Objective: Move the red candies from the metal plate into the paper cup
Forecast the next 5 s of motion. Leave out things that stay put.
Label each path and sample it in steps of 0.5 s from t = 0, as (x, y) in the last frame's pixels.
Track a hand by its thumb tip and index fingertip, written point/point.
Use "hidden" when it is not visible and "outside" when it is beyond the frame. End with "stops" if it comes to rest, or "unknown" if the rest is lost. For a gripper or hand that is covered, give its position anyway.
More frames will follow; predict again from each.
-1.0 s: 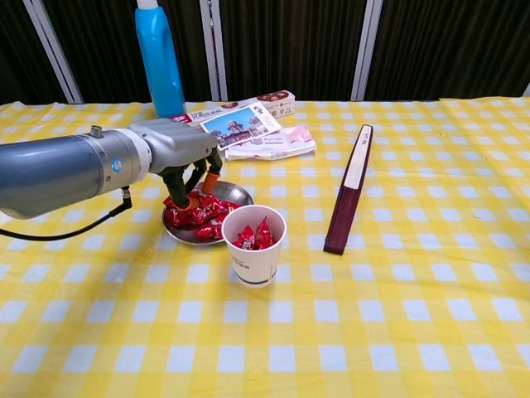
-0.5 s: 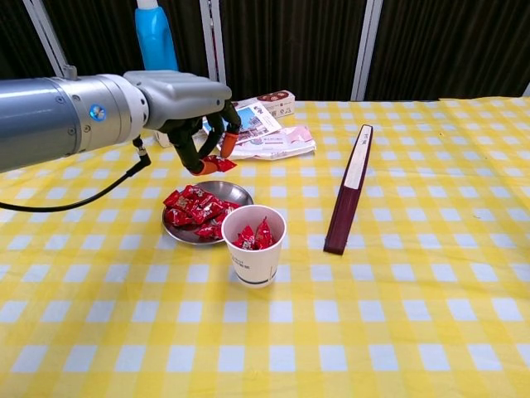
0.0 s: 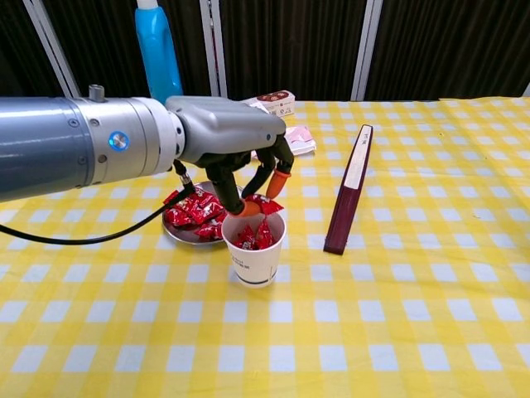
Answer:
red wrapped candy: (264, 204) (264, 232) (264, 238) stops
red wrapped candy: (210, 208) (210, 208) (210, 208) (210, 208) (212, 208) (215, 202) (218, 184) (249, 185) (256, 220) stops
five-fingered robot hand: (258, 209)/(270, 197) (258, 205)/(285, 175) (219, 180)/(246, 145) (192, 204)/(212, 175) (193, 222)/(210, 196) (202, 215)/(216, 195) (211, 192)/(217, 179) (241, 193)/(249, 180) (243, 235)/(264, 210) (257, 198)/(282, 163) (190, 181)/(208, 149)

